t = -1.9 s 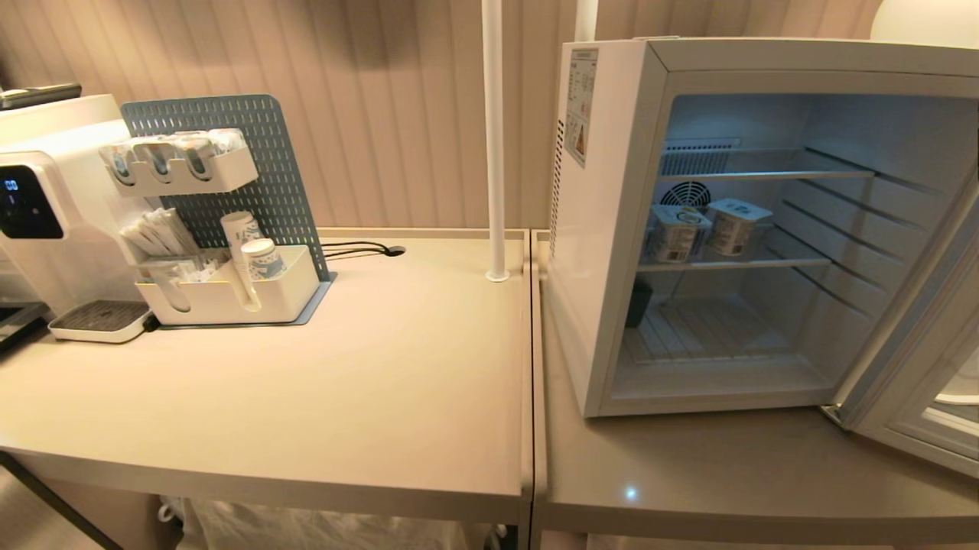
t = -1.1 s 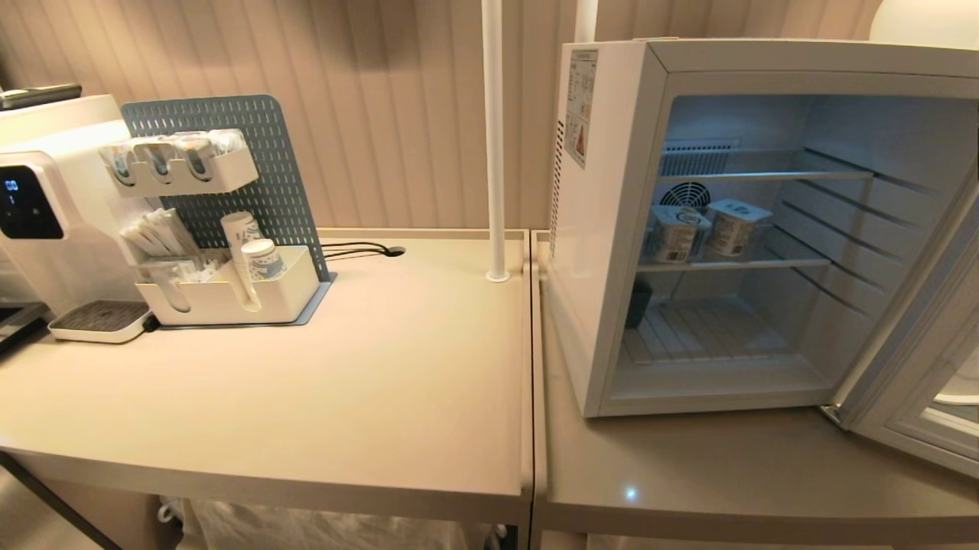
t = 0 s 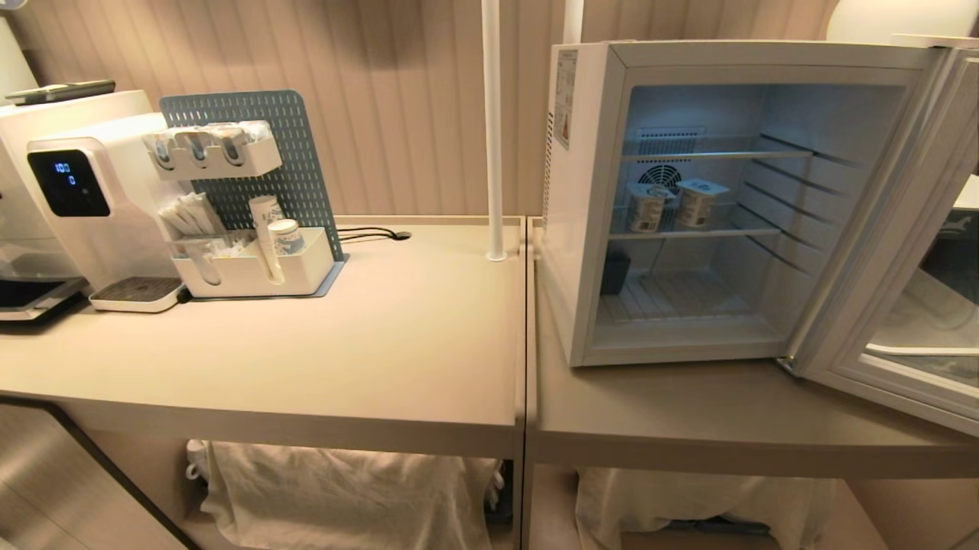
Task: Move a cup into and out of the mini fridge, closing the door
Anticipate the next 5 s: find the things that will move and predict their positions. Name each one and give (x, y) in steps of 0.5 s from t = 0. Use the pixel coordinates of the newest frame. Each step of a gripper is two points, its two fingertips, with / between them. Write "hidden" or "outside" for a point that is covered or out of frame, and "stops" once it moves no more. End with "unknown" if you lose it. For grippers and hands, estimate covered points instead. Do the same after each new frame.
mini fridge door with glass window: (912, 267) (891, 257) (859, 260) (827, 263) (795, 264) (777, 266) (777, 266) (765, 244) (760, 235) stops
robot's right gripper: outside outside outside outside outside outside outside outside outside outside (893, 238)/(893, 239)

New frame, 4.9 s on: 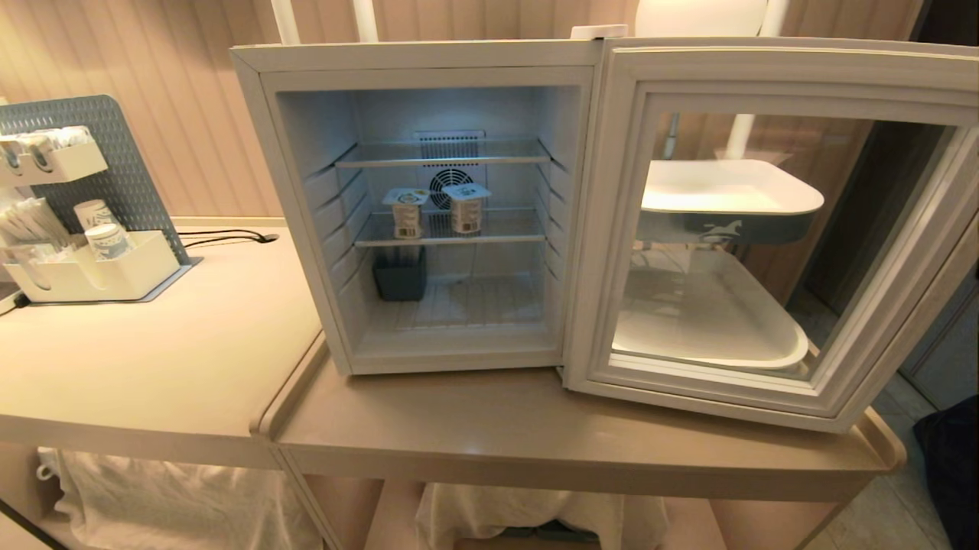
mini fridge door with glass window: (760, 235) (760, 235) (770, 252) (781, 279) (742, 295) (570, 283) (438, 275) (418, 273) (405, 272) stops
robot's right gripper: (906, 232)/(905, 232) (890, 243)/(889, 244) (919, 239)/(918, 240) outside outside outside outside outside (892, 247)/(889, 249) (751, 371)/(749, 372) (622, 359)/(621, 360)

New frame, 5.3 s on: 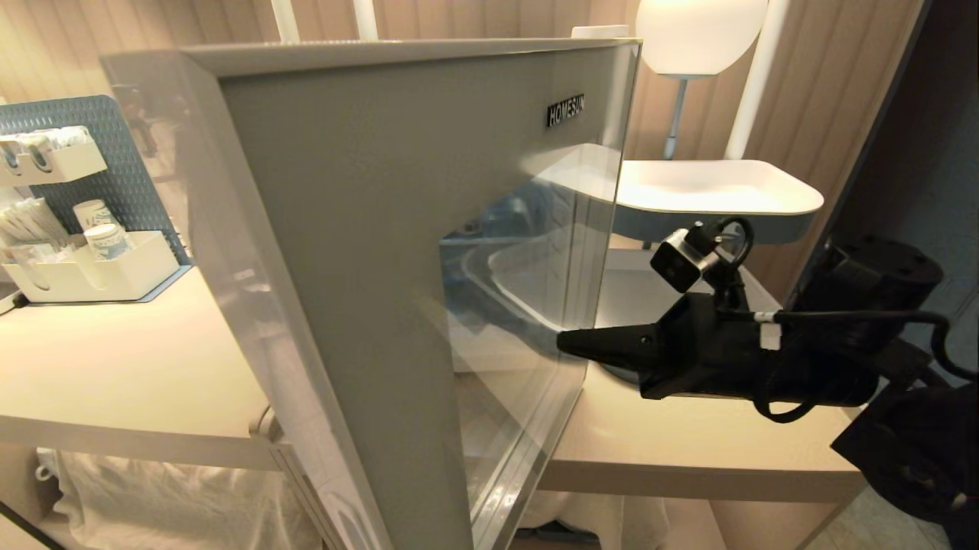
mini fridge door with glass window: (401, 272) (391, 263) (412, 241) (429, 225) stops
robot's right gripper: (555, 348)/(554, 349) (507, 361)/(507, 362) (471, 335)/(472, 336) (457, 322)/(458, 323) (484, 328)/(485, 329) (677, 245)/(678, 246) outside outside outside stops

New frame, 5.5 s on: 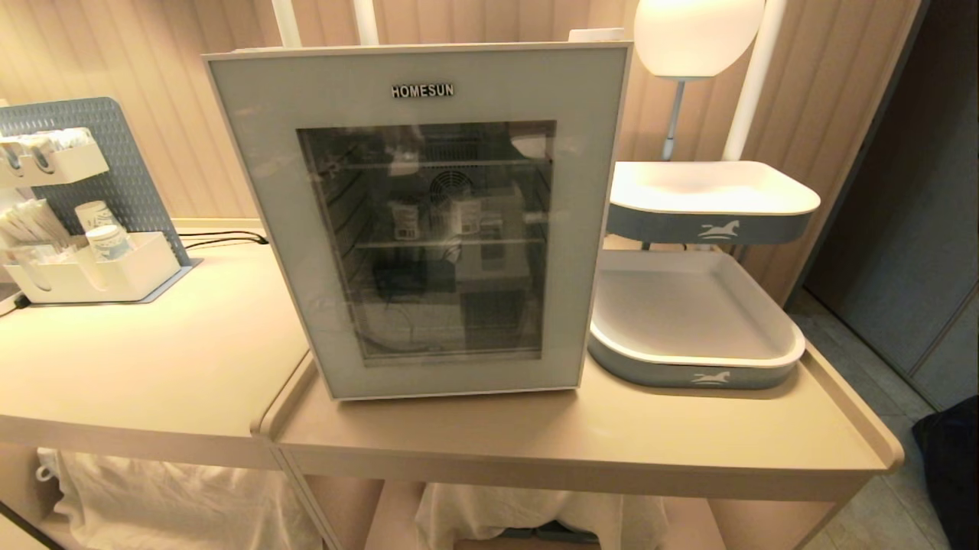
mini fridge door with glass window: (431, 223) (487, 221) (535, 220) (554, 220) stops
robot's left gripper: outside outside outside outside outside outside outside outside (16, 225)/(19, 224) (247, 213)/(258, 205) (310, 239)/(300, 234)

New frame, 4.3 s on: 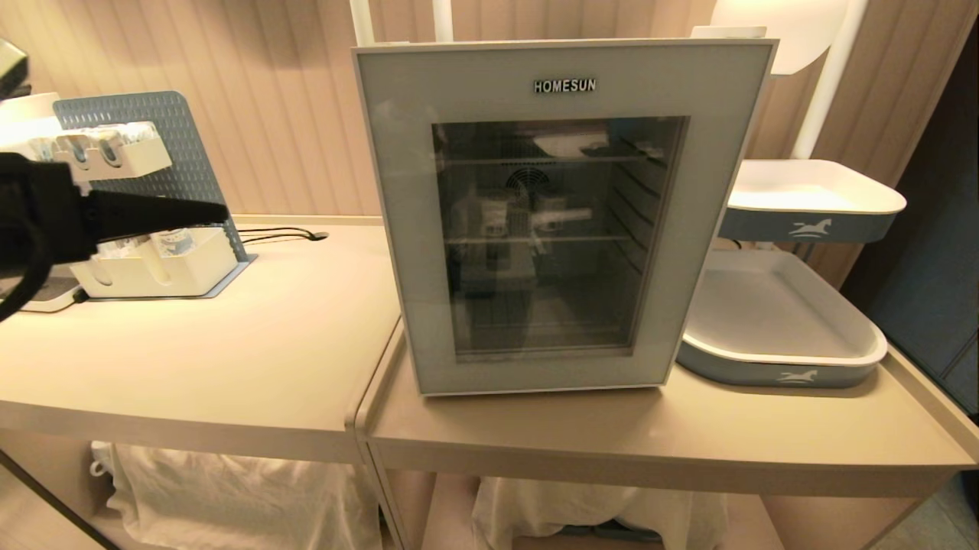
mini fridge door with glass window: (554, 220) (554, 220) (554, 220) (554, 220) (554, 220) (581, 237) (660, 271) (841, 293) (834, 293) (805, 289) (766, 285)
robot's left gripper: (213, 207)/(224, 203) (286, 230)/(286, 223) (359, 255)/(347, 257) (399, 266)/(390, 278) (405, 269)/(396, 283) (412, 290)/(395, 313) (500, 364)/(425, 508) (411, 332)/(371, 424) (223, 298)/(246, 301) (142, 360)/(144, 360) (194, 404)/(193, 406)

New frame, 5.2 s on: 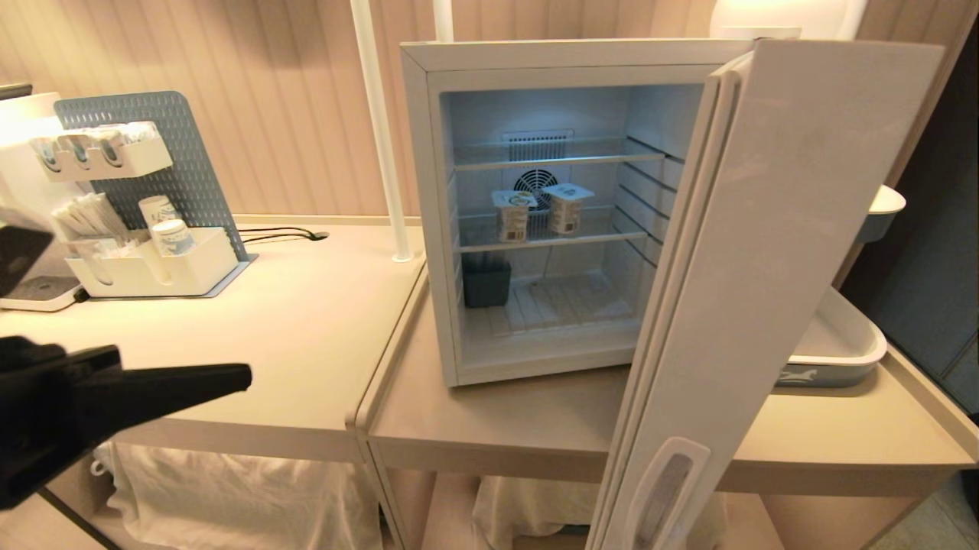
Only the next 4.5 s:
mini fridge door with glass window: (750, 284) (761, 284) (759, 284) (761, 285) (818, 290) (828, 292) (830, 293) stops
robot's left gripper: (244, 359)/(243, 360) (391, 330)/(388, 353) (508, 374)/(513, 427) (599, 419)/(614, 524) (693, 498)/outside outside outside outside (704, 455)/outside outside

